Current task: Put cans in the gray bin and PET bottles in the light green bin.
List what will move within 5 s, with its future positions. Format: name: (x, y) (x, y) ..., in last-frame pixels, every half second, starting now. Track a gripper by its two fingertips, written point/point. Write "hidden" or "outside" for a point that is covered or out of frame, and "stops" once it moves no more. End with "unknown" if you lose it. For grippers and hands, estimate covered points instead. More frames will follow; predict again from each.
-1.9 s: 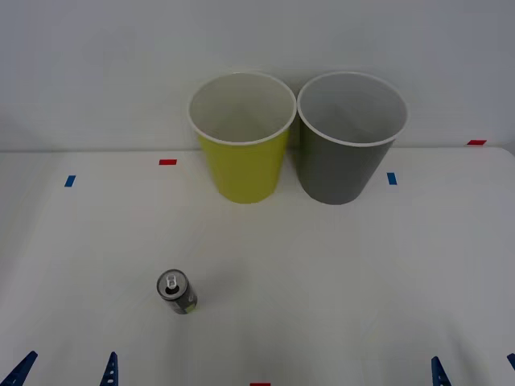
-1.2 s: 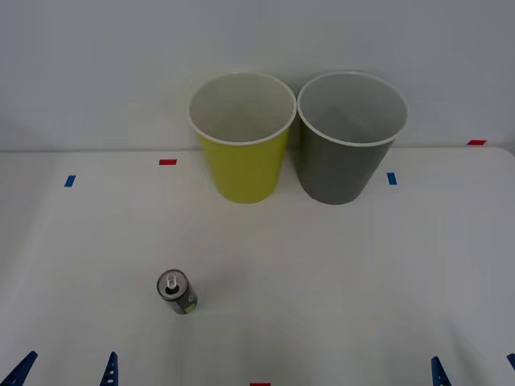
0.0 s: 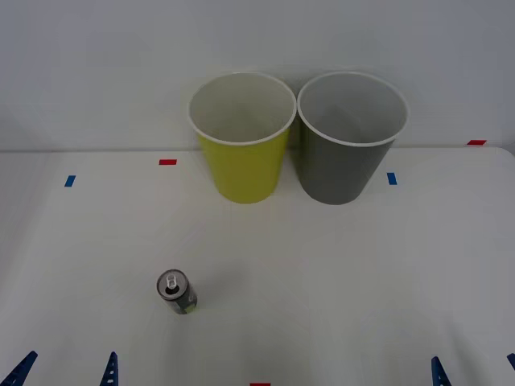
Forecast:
robot's left gripper: (110, 357)/(36, 356) (110, 357)/(36, 356) (110, 357)/(36, 356) (110, 357)/(36, 356) (115, 361)/(44, 356) (138, 364)/(79, 335) (168, 367)/(121, 326) (180, 341)/(139, 300) (194, 322)/(156, 284) (211, 312)/(174, 273) (216, 303)/(179, 266)

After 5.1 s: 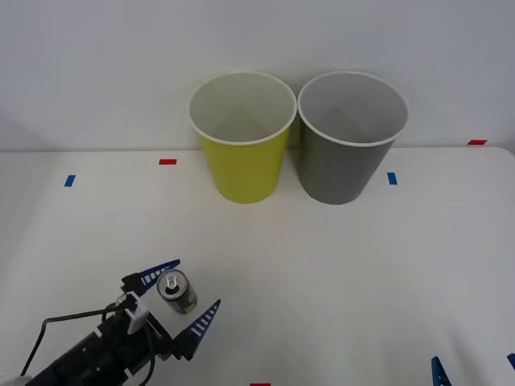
black and green drink can: (177, 292) (177, 292) (178, 292) (184, 291) (188, 287) (204, 272) (219, 242) (203, 206) (163, 160) (147, 73) (170, 12)
robot's left gripper: (217, 302)/(180, 264) (216, 302)/(180, 265) (211, 301)/(179, 268) (198, 283)/(194, 279) (198, 280)/(197, 279) (218, 262)/(217, 261) (237, 231)/(236, 229) (225, 196)/(223, 194) (184, 149)/(183, 147) (172, 59)/(170, 57) outside

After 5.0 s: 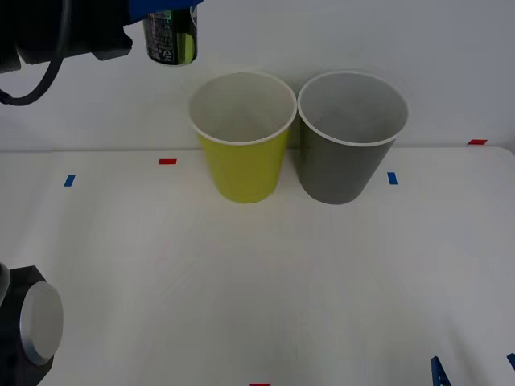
black and green drink can: (170, 12) (226, 8) (282, 3) (329, 3) (358, 13) (378, 22) (382, 28) (382, 41) (372, 79) hidden hidden
robot's left gripper: outside outside outside outside outside (391, 8)/(390, 7) (397, 13)/(395, 12) (400, 20)/(398, 20) (414, 27)/(384, 12) (431, 32)/(374, 3) (417, 15)/outside

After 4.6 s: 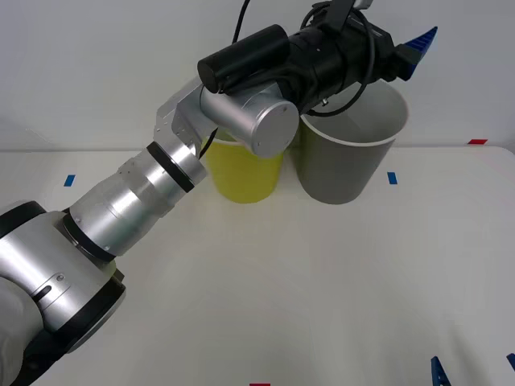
robot's left gripper: (431, 31)/(374, 2) (417, 15)/outside (411, 32)/(356, 0) outside outside (184, 40)/(116, 10) (133, 91)/(65, 73) (116, 111)/(50, 98) (104, 157)/(33, 146) (105, 210)/(34, 198) (104, 282)/(33, 269)

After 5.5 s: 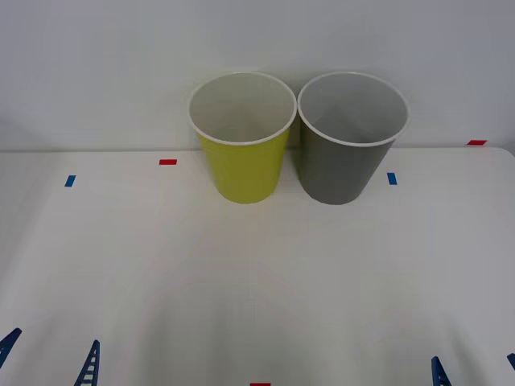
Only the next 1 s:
robot's left gripper: (92, 347)/(21, 335) (83, 380)/(7, 371) (83, 381)/(7, 372)

